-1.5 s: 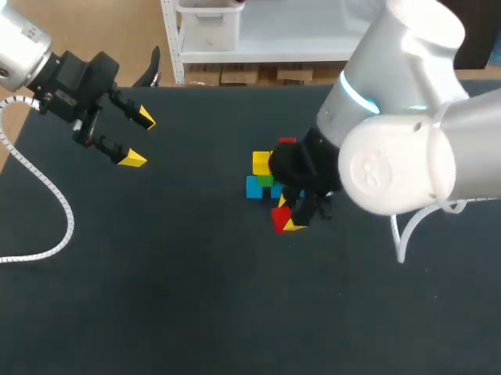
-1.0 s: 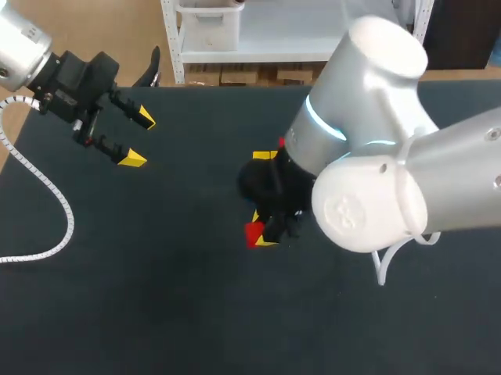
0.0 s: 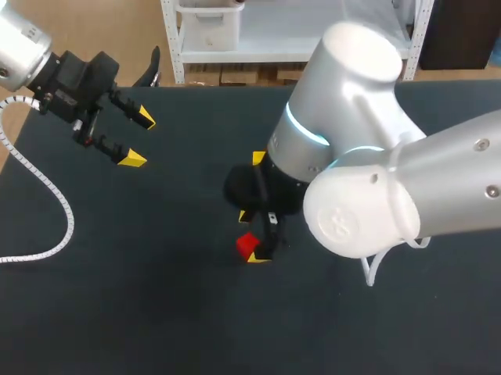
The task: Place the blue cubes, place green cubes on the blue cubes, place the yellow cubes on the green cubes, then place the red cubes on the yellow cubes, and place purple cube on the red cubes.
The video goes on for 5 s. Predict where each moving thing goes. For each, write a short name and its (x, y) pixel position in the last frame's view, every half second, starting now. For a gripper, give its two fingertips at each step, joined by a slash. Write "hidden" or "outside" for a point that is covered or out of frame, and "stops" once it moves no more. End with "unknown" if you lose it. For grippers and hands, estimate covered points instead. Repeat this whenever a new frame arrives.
robot's left gripper: (151, 127)/(142, 161) (151, 126)/(142, 161) (151, 126)/(142, 161) (151, 127)/(142, 161) (151, 126)/(142, 161) (151, 126)/(142, 161) (163, 136)/(148, 174) (207, 172)/(181, 213) (248, 207)/(216, 243) (261, 220)/(226, 251) (258, 229)/(230, 254)
robot's right gripper: (253, 259)/(245, 222) (285, 246)/(278, 203) (353, 228)/(351, 183) (415, 210)/(415, 165) (436, 207)/(436, 163) (435, 204)/(434, 162) stops

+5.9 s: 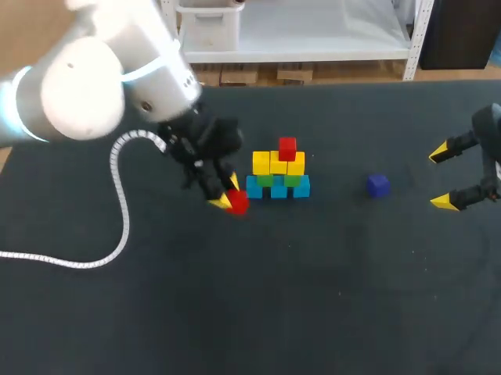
red cube: (237, 202) (204, 151) (220, 147) (239, 142) (252, 144) (263, 146) (265, 147) (268, 148) stops
robot's left gripper: (235, 195)/(229, 206) (196, 144)/(196, 156) (211, 138)/(211, 151) (233, 132)/(233, 144) (246, 137)/(245, 148) (256, 138)/(255, 149) (260, 139)/(259, 150) (263, 140)/(262, 151) stops

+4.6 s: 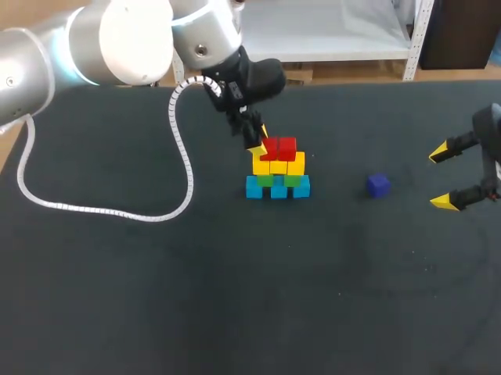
robot's left gripper: (263, 141)/(262, 152) (264, 141)/(262, 152) (263, 141)/(262, 151) (264, 141)/(263, 151) (264, 138)/(262, 154) (260, 117)/(259, 148) (215, 102)/(213, 134) (162, 111)/(160, 145) (135, 117)/(127, 155) (129, 117)/(119, 156) (129, 117)/(119, 156)
robot's right gripper: (434, 201)/(433, 160) (434, 201)/(433, 160) (434, 201)/(433, 160) (434, 201)/(433, 160) (434, 201)/(433, 160) (434, 201)/(433, 160) (434, 201)/(433, 160) (434, 201)/(433, 160) (434, 201)/(433, 160) (437, 199)/(432, 156) (418, 194)/(394, 153)

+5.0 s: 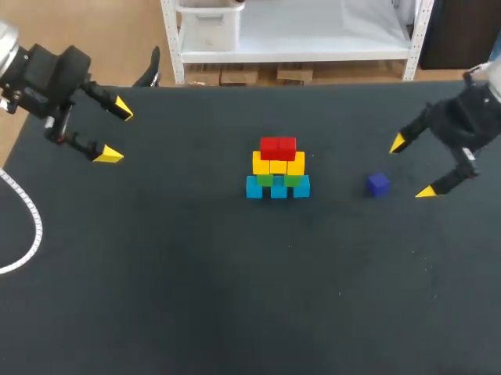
purple cube: (378, 185) (378, 185) (378, 185) (376, 184) (378, 169) (374, 134) (345, 128) (309, 130) (299, 133) (290, 135) (281, 136)
robot's right gripper: (418, 194)/(394, 153) (398, 192)/(372, 156) (396, 190)/(373, 161) (385, 185)/(373, 170) (384, 170)/(377, 158) (382, 132)/(382, 120) (353, 130)/(357, 117) (314, 134)/(318, 119) (291, 134)/(293, 120) (287, 138)/(289, 124) (288, 140)/(290, 126)

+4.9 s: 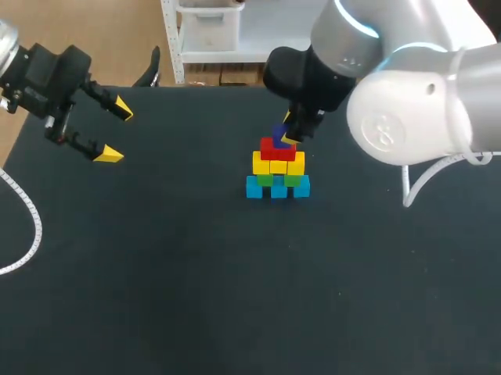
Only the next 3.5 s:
robot's right gripper: (288, 140)/(290, 126) (285, 139)/(287, 125) (287, 140)/(288, 126) (286, 140)/(287, 127) (285, 140)/(287, 126) (284, 141)/(286, 125) (285, 150)/(288, 116) (283, 150)/(287, 112)

